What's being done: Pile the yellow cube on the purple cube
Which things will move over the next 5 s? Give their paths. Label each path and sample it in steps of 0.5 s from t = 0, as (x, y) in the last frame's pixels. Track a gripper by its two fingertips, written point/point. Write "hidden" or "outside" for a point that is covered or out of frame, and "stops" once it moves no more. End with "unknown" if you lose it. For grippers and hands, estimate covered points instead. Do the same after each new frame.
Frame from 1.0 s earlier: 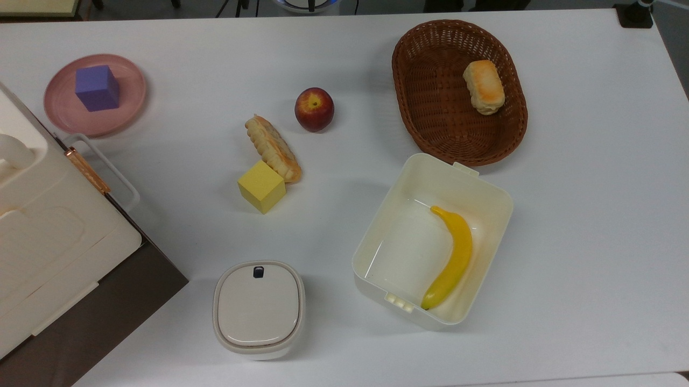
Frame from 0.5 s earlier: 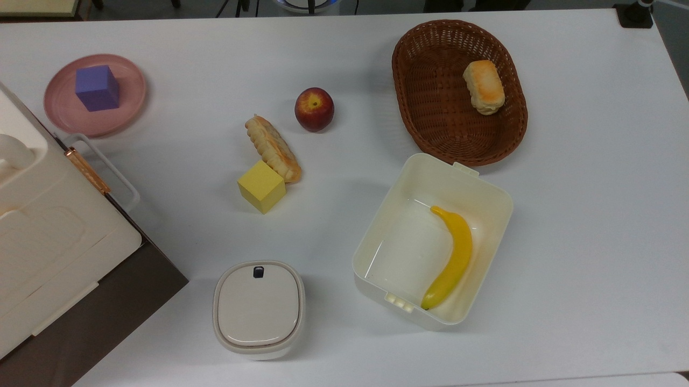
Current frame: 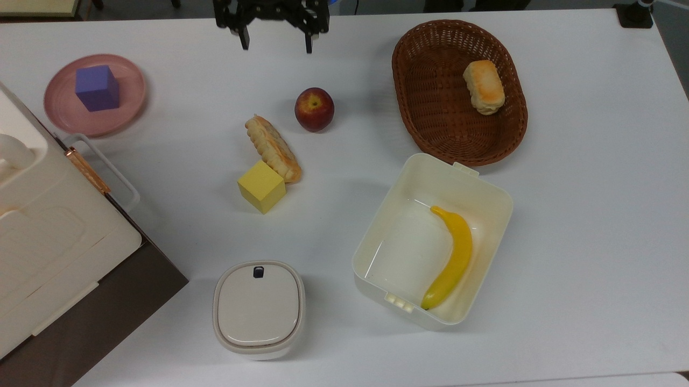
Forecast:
yellow cube: (262, 187) (262, 187) (262, 187) (262, 187) (262, 187) (261, 188) (263, 189) (254, 196) (254, 197) (250, 197) (246, 194)
robot gripper: (245, 48)/(309, 53) (252, 83)/(312, 87) (256, 106)/(312, 114) (254, 131)/(293, 161) (244, 160)/(268, 189) (247, 165)/(272, 195) (244, 164)/(269, 195) (241, 162)/(266, 193) (244, 170)/(270, 199) (239, 179)/(267, 207) (236, 178)/(260, 201)

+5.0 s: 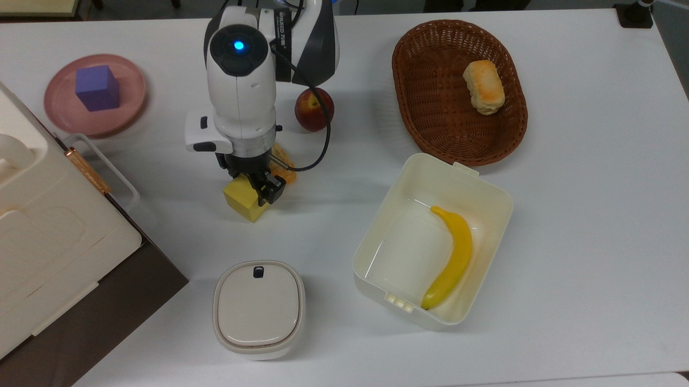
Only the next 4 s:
yellow cube: (248, 197) (227, 155) (158, 92) (99, 56) (80, 58) (83, 63) stops
robot gripper: (238, 181)/(262, 204) (214, 140)/(245, 159) (138, 82)/(178, 92) (76, 50)/(117, 53) (57, 54)/(97, 56) (52, 59)/(101, 55) (45, 55)/(100, 49) (91, 66)/(148, 67) (191, 75)/(252, 84)

